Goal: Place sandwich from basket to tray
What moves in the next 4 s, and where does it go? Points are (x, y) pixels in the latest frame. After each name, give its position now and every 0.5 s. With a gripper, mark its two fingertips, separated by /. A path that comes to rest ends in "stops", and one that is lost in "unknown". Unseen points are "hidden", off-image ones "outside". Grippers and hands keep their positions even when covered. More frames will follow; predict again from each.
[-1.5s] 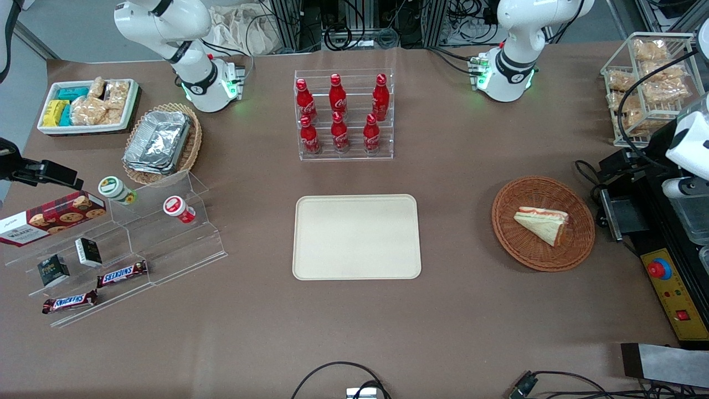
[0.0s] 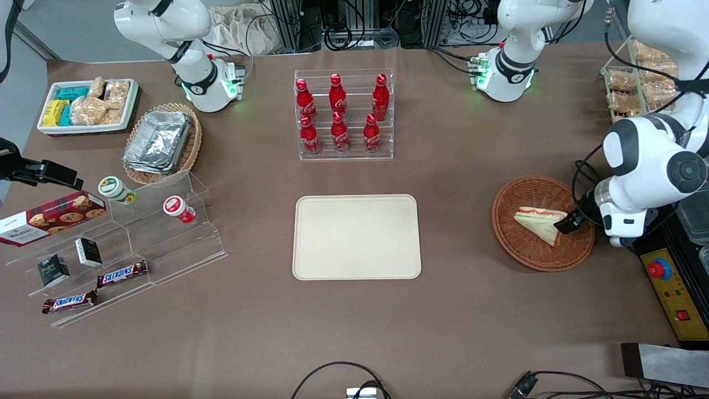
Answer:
wrapped triangular sandwich: (543, 224) (543, 224) (543, 223) (544, 221) hidden hidden hidden hidden (403, 231)
right gripper: (558, 219)/(562, 232) (550, 224)/(554, 237) (549, 223)/(552, 237) (530, 223)/(532, 238) (481, 228)/(482, 243) (433, 233)/(433, 248) (398, 231)/(398, 245) (408, 230)/(408, 246) (444, 231)/(445, 250)

